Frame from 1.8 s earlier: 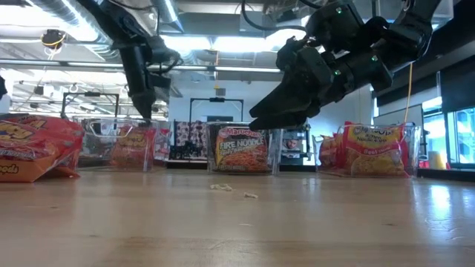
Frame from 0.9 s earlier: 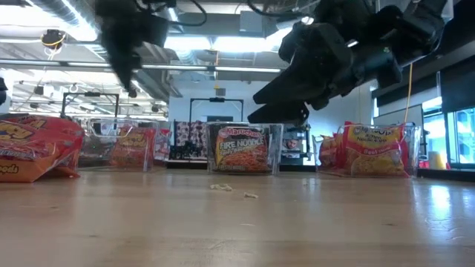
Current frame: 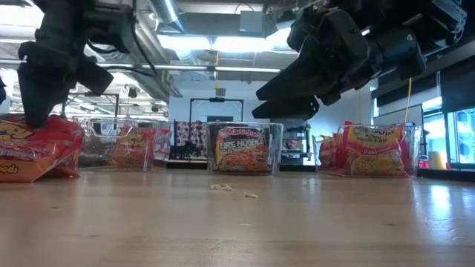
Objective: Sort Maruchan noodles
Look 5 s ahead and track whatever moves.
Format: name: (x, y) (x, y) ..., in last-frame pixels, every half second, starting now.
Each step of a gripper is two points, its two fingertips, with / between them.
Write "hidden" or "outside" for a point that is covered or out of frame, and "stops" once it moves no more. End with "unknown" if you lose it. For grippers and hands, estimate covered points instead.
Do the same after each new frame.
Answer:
red-orange Saucy Noods packet: (21, 150) (22, 152) (65, 151) (138, 131) (181, 107) (197, 88) (194, 92) (193, 93) (192, 93) (192, 94) (186, 92)
red-orange Saucy Noods packet: (43, 145) (43, 147) hidden (68, 150) stops
robot's left gripper: (33, 131)/(32, 128) (16, 147)/(15, 141) (57, 140)/(57, 140) (159, 100)/(159, 100) (187, 74)/(187, 74) (192, 60)/(192, 60) (193, 56)/(192, 51) (196, 59)/(194, 43) (185, 74)/(177, 53) (193, 90)/(187, 77) (192, 105)/(186, 96)
robot's right gripper: (257, 97)/(254, 114) (257, 97)/(254, 114) (256, 99)/(255, 115) (252, 99)/(256, 116) (238, 89)/(245, 109) (189, 98)/(204, 117) (193, 106)/(197, 111) stops

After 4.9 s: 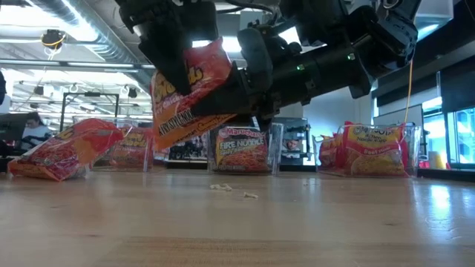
red-orange Saucy Noods packet: (191, 94) (165, 82) (139, 58) (134, 90) (137, 127) (137, 142) (134, 148) stops
red-orange Saucy Noods packet: (68, 150) (68, 150) (68, 150) (68, 150) (68, 150) (68, 150) (68, 150) (68, 150) (68, 150) (78, 152) (101, 159)
robot's left gripper: (193, 106)/(186, 96) (167, 93)/(162, 86) (141, 65)/(139, 64) (133, 92)/(133, 94) (134, 127)/(134, 128) (142, 139)/(142, 141) (138, 135)/(137, 138) (148, 98)/(151, 100) (109, 77)/(115, 69) (72, 127)/(80, 125) (119, 156)/(124, 151)
robot's right gripper: (192, 109)/(196, 114) (199, 88)/(205, 107) (220, 93)/(214, 112) (219, 98)/(214, 115) (220, 99)/(214, 116) (215, 112)/(209, 127) (214, 110)/(208, 126) (211, 103)/(205, 121) (208, 96)/(204, 117) (209, 98)/(204, 119) (230, 110)/(226, 125)

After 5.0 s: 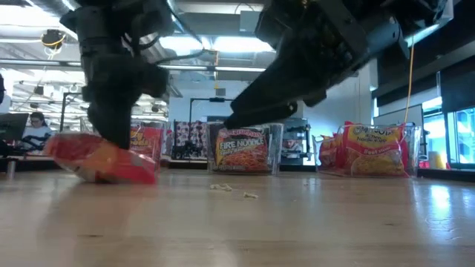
red-orange Saucy Noods packet: (101, 159) (120, 157) (136, 156) (134, 155) (156, 156) (156, 156) (156, 156) (156, 156) (156, 156) (153, 156) (151, 147)
robot's left gripper: (119, 156)/(124, 151) (196, 153)/(203, 139) (168, 118)/(170, 112) (102, 152)/(97, 152) (161, 127)/(153, 110) (219, 52)/(213, 29) (241, 49)/(244, 29) (215, 95)/(222, 76) (185, 141)/(174, 118) (168, 177)/(147, 147) (163, 165)/(151, 150)
robot's right gripper: (230, 110)/(226, 125) (255, 121)/(245, 130) (234, 119)/(232, 136) (206, 135)/(213, 159) (199, 132)/(215, 146) (223, 104)/(234, 115) (239, 116)/(248, 123) (243, 137)/(252, 139) (243, 143)/(251, 143) stops

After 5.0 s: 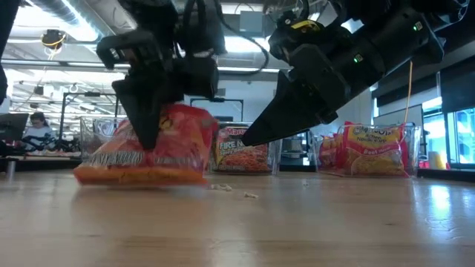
red-orange Saucy Noods packet: (151, 147) (147, 97) (143, 68) (134, 88) (133, 107) (131, 126) (129, 145) stops
robot's left gripper: (163, 165)/(151, 150) (159, 117)/(149, 104) (153, 79)/(151, 73) (141, 94)/(142, 94) (139, 130)/(139, 131) (139, 147)/(139, 151) (147, 131)/(147, 135) (154, 108)/(156, 111) (154, 53)/(154, 29) (56, 23)/outside outside
robot's right gripper: (242, 142)/(251, 142) (239, 137)/(248, 139) (237, 133)/(245, 135) (236, 132)/(245, 134) (236, 133)/(245, 135) (237, 133)/(245, 136) (236, 133)/(244, 135) (236, 131)/(243, 135) (236, 131)/(242, 135) (235, 113)/(237, 131) (238, 93)/(239, 116)

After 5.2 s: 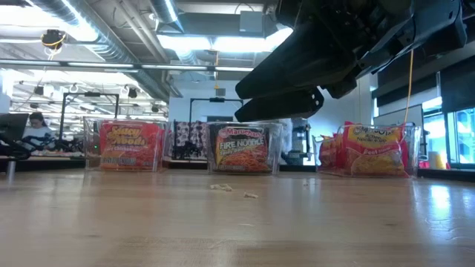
red-orange Saucy Noods packet: hidden hidden (91, 167) (98, 170) (113, 172) (133, 170) (141, 158) (145, 133) (150, 108) (134, 78) (135, 79)
robot's left gripper: outside outside (75, 153)/(37, 162) (51, 144)/(11, 148) (64, 169)/(34, 183) (86, 166)/(63, 176) (82, 147)/(57, 148) (97, 65)/(83, 35) (126, 89)/(130, 59) (143, 95)/(139, 61) (138, 88)/(133, 70)
robot's right gripper: (238, 94)/(239, 116) (249, 95)/(255, 111) (235, 91)/(245, 118) (199, 120)/(215, 152) (145, 136)/(169, 175) (119, 137)/(148, 179) (127, 149)/(132, 157) (142, 120)/(144, 122) (155, 90)/(157, 91) (141, 59)/(144, 60) (142, 42)/(153, 54)

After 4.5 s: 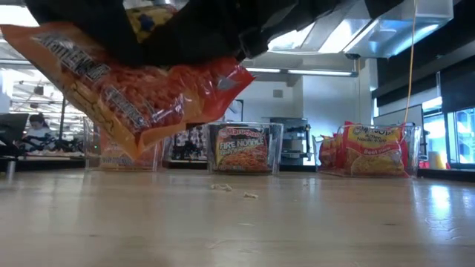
red-orange Saucy Noods packet: (134, 78) (135, 79) (135, 80) (160, 70) (186, 44) (191, 34) (194, 41) (202, 60) (209, 79) (193, 77) (176, 75)
robot's left gripper: (143, 95)/(139, 61) (138, 88)/(133, 70) (143, 77)/(139, 64) (173, 79)/(174, 65) (200, 66)/(204, 53) (209, 42)/(211, 27) (208, 21)/outside (201, 0)/outside (225, 50)/(222, 13) (219, 96)/(217, 71) (218, 88)/(217, 80)
robot's right gripper: (141, 59)/(144, 60) (142, 42)/(153, 54) (276, 71)/(263, 88) (280, 66)/(274, 98) (230, 45)/(234, 96) (201, 41)/(204, 65) (205, 63)/(208, 75) (215, 97)/(217, 103) (219, 108)/(221, 113) (221, 111)/(223, 117) (219, 103)/(223, 115)

